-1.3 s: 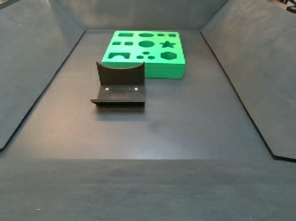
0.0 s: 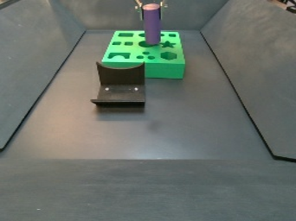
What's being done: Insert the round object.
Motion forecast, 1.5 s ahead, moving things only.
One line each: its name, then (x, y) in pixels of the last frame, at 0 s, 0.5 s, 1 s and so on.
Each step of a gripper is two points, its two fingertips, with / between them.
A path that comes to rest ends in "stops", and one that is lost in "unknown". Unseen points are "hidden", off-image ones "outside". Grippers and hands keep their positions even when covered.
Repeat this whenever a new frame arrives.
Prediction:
purple cylinder: (152, 24) (151, 26) (148, 28) (146, 31)
robot gripper: (142, 20)/(161, 19) (142, 23)/(161, 23) (139, 23)/(158, 24) (136, 27)/(155, 27)

